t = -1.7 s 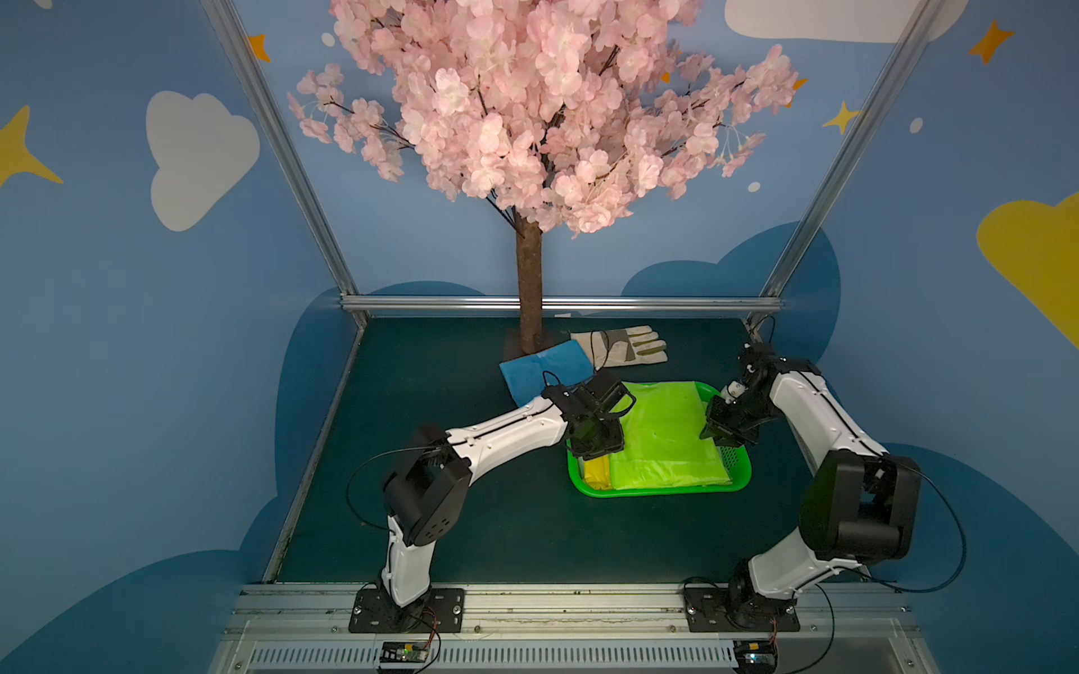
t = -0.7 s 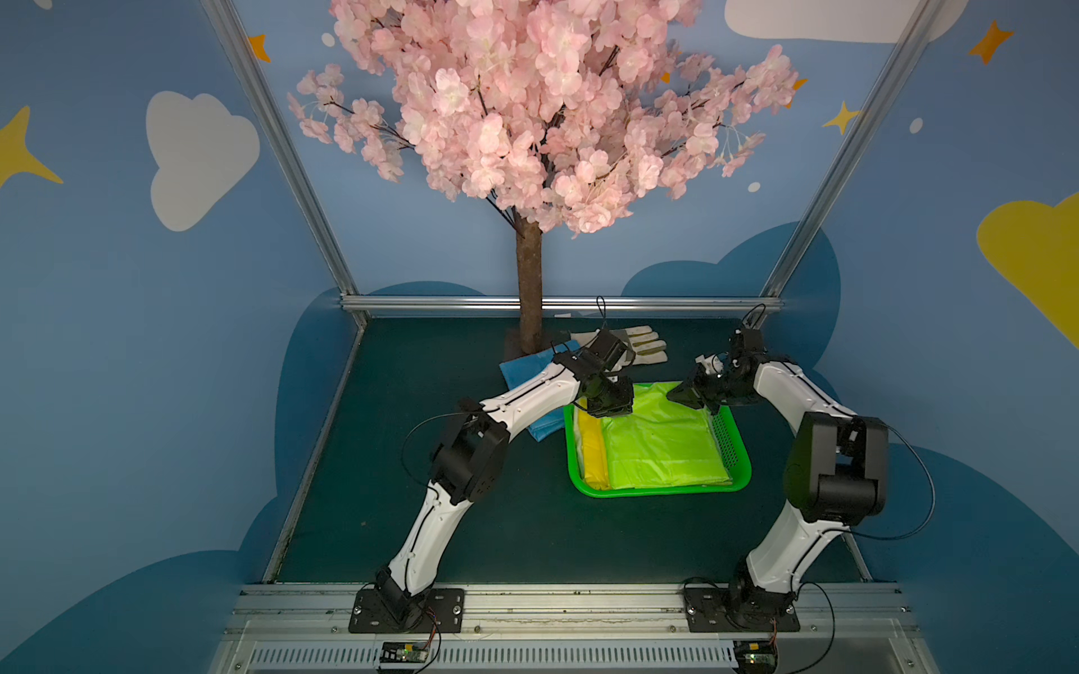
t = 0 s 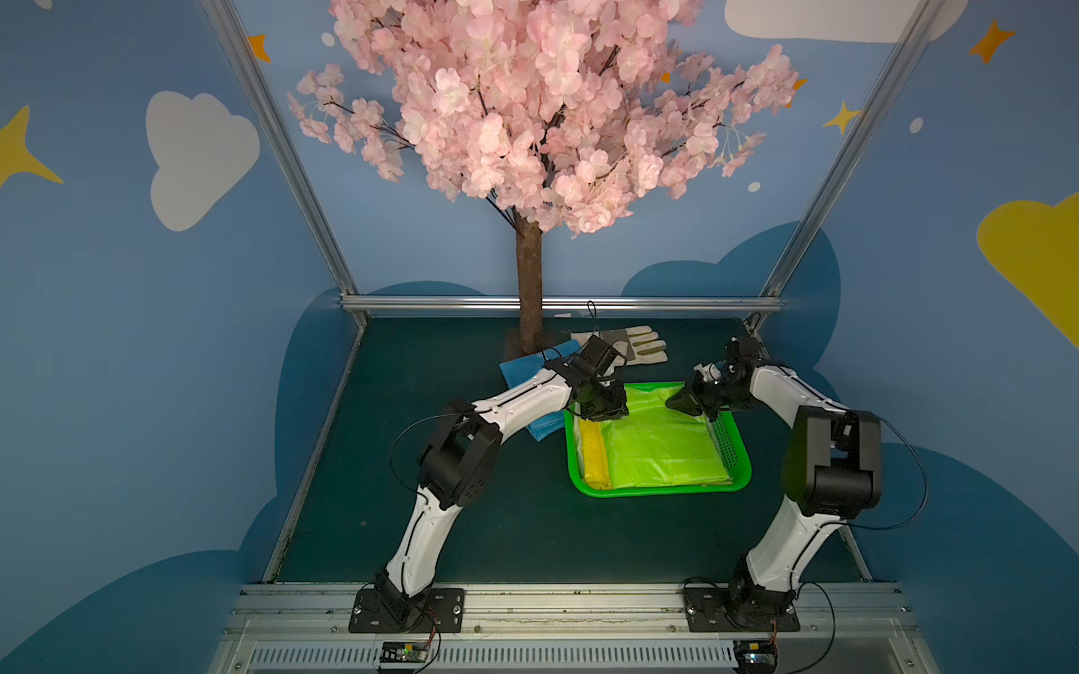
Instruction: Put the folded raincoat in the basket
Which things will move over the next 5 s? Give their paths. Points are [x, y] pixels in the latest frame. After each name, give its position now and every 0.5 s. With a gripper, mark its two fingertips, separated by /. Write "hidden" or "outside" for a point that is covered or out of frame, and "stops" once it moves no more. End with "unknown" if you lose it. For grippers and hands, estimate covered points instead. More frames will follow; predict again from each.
blue folded raincoat: [551, 386] [551, 386] [551, 386] [551, 386] [551, 386] [551, 386] [551, 386] [551, 386] [440, 409] [460, 400] [480, 390]
left gripper: [625, 411]/[622, 416] [627, 400]/[623, 405] [630, 408]/[627, 413] [634, 427]/[631, 432] [639, 447]/[636, 452] [578, 426]/[572, 435] [529, 410]/[522, 421] [529, 411]/[524, 418] [425, 428]/[423, 435] [469, 408]/[467, 414] [513, 388]/[510, 393]
right gripper: [664, 401]/[669, 406] [665, 397]/[671, 402] [671, 407]/[676, 412] [679, 426]/[683, 431] [688, 445]/[691, 450] stops

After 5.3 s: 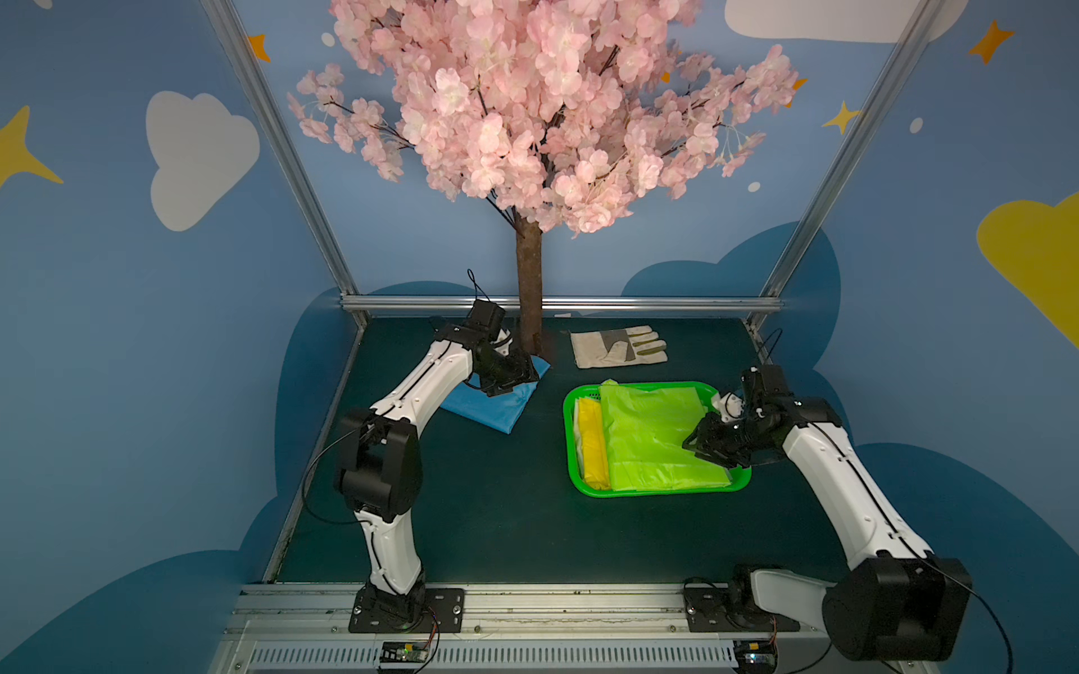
blue folded raincoat: [492, 384] [492, 384] [492, 384] [492, 384] [488, 391] [472, 413] stops
left gripper: [539, 376]/[536, 381] [503, 394]/[500, 401] [466, 413]/[464, 422] [492, 412]/[483, 422] [486, 425]/[480, 433] [454, 422]/[442, 434] [507, 419]/[500, 426] [532, 416]/[526, 422] [485, 430]/[476, 439] [450, 443]/[440, 454] [449, 446]/[439, 456]
right gripper: [683, 443]/[686, 448] [680, 445]/[685, 451] [678, 448]/[683, 453] [677, 449]/[682, 454] [675, 451]/[680, 455] [674, 452]/[679, 455] [672, 452]/[677, 455] [671, 452]/[676, 455] [650, 443]/[655, 449] [563, 432]/[568, 440] [503, 425]/[509, 432]

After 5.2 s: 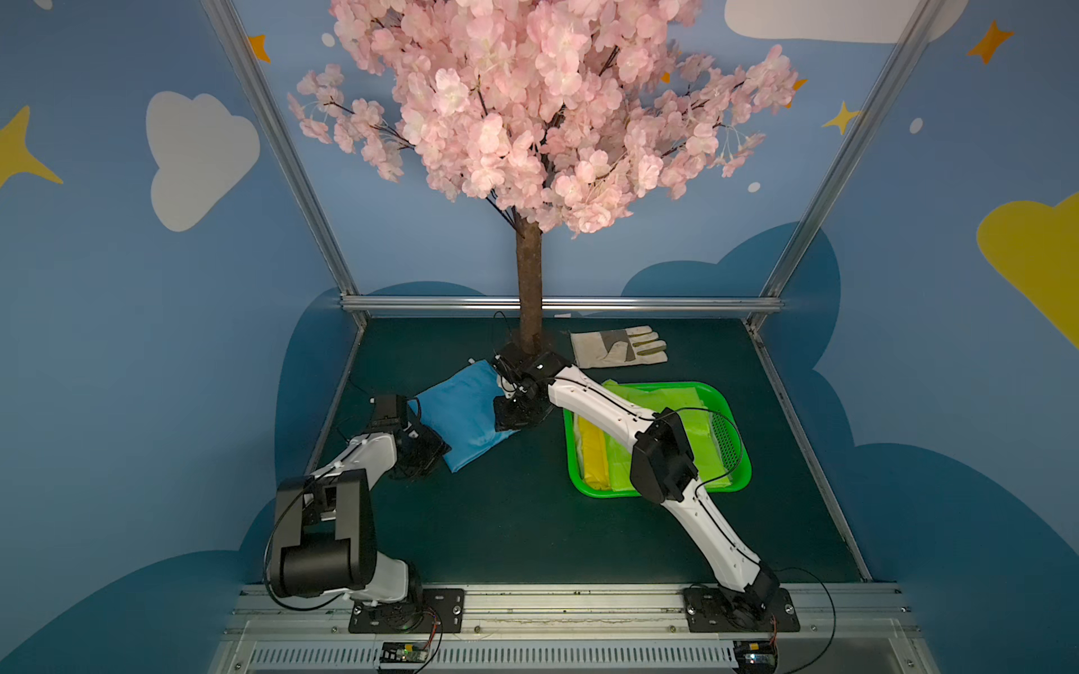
blue folded raincoat: [472, 413] [471, 413] [470, 413] [469, 417] [469, 430] [469, 430] [469, 431] [482, 431] [486, 431] [514, 413] [559, 394]
left gripper: [450, 447]/[440, 457] [431, 444]/[423, 455] [427, 440]/[419, 452] [436, 434]/[427, 449] [429, 434]/[421, 446] [425, 436]/[422, 443] [429, 436]/[424, 445] [445, 436]/[440, 443] [446, 439]/[442, 445] [468, 423]/[466, 429] [506, 403]/[505, 409]
right gripper: [496, 423]/[502, 430] [500, 418]/[507, 423] [506, 412]/[513, 417] [510, 416]/[517, 422] [508, 436]/[515, 441] [511, 412]/[518, 418] [511, 421]/[516, 426] [524, 422]/[529, 427] [528, 421]/[533, 426] [561, 401]/[565, 406] [611, 380]/[614, 385]

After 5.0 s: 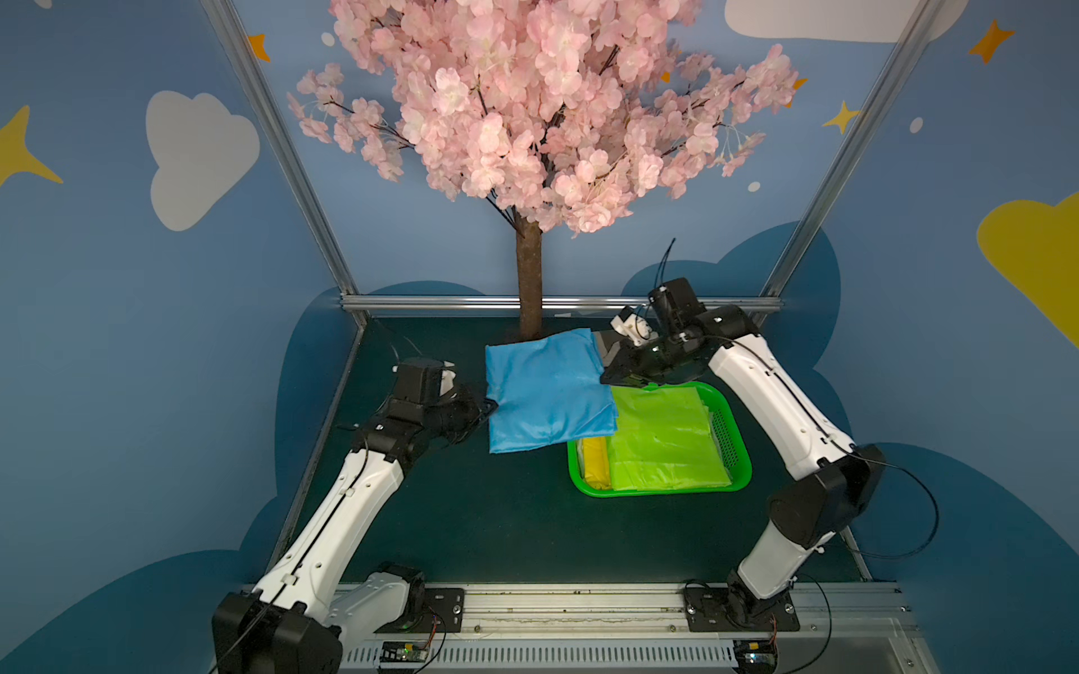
blue folded raincoat: [548, 393] [646, 419] [672, 431] stops
left gripper: [496, 403]/[494, 409] [597, 417]/[596, 422] [627, 430]/[626, 435] [629, 436]/[626, 442] [628, 433]/[625, 440] [632, 419]/[629, 425] [636, 407]/[632, 414] [637, 414]/[634, 420] [639, 421]/[635, 426] [637, 460]/[632, 465] [627, 416]/[623, 421]
right gripper: [600, 377]/[604, 382] [693, 410]/[697, 415] [718, 425]/[721, 430] [716, 429]/[722, 434] [713, 428]/[720, 433] [714, 424]/[721, 430] [714, 418]/[721, 425] [708, 409]/[715, 415] [703, 400]/[710, 405] [695, 403]/[702, 408] [704, 411]/[711, 417]

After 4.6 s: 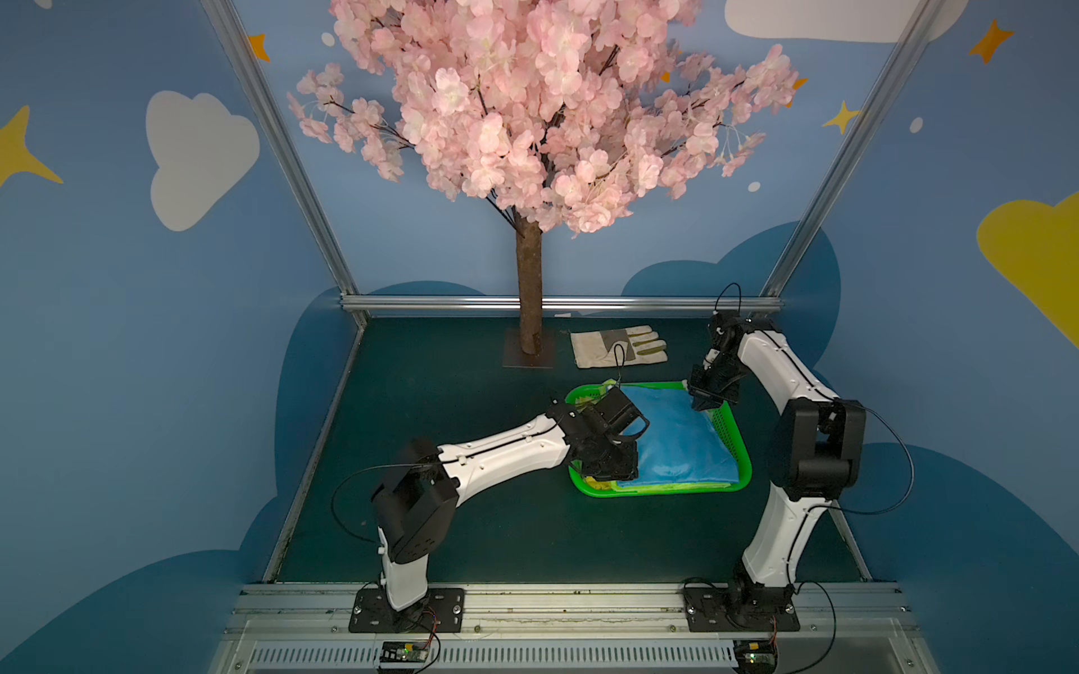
blue folded raincoat: [673, 436] [669, 436] [668, 438] [666, 438] [665, 437] [662, 436] [659, 435] [659, 435] [620, 438] [587, 436] [573, 435]
lime green folded raincoat: [661, 438] [661, 438] [661, 438] [661, 438] [661, 438] [661, 438] [661, 438] [661, 438] [622, 443] [590, 441] [577, 440]
green plastic basket: [658, 438] [658, 438] [658, 438] [658, 438] [658, 438] [658, 438] [658, 438] [658, 438] [615, 443] [584, 442] [572, 441]
yellow folded raincoat: [634, 443] [634, 443] [634, 443] [634, 443] [634, 443] [634, 443] [634, 443] [634, 443] [593, 447] [562, 447] [550, 447]
left gripper: [636, 473]/[631, 479] [624, 394]/[620, 399] [627, 399]/[622, 404] [616, 402]/[611, 407] [606, 405]/[602, 411] [597, 410]/[593, 416] [587, 416]/[583, 425] [577, 435]/[568, 441] [538, 438]/[531, 443] [500, 428]/[491, 438] [457, 433]/[457, 452]
right gripper: [693, 404]/[700, 409] [708, 413]/[715, 420] [714, 455]/[719, 460] [711, 465]/[716, 470] [703, 450]/[712, 458] [696, 431]/[711, 442] [710, 416]/[732, 431] [717, 411]/[738, 426] [713, 411]/[733, 428] [702, 409]/[721, 423] [701, 414]/[707, 433]

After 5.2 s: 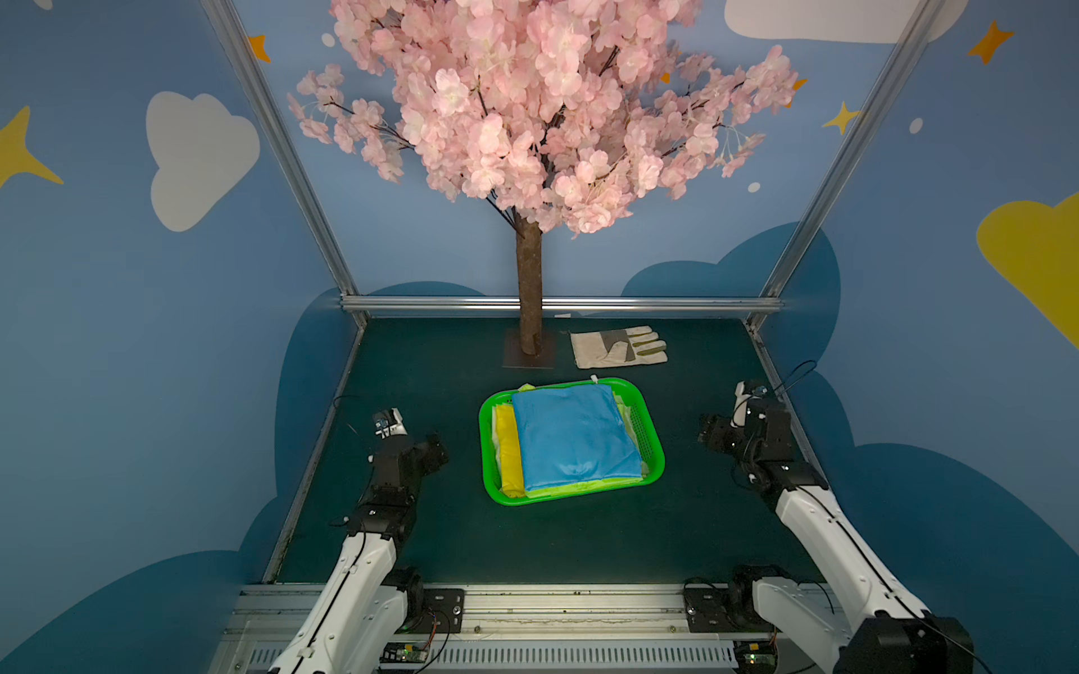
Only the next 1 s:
left gripper: [438, 438]/[445, 462] [450, 431]/[452, 453] [459, 415]/[460, 436]

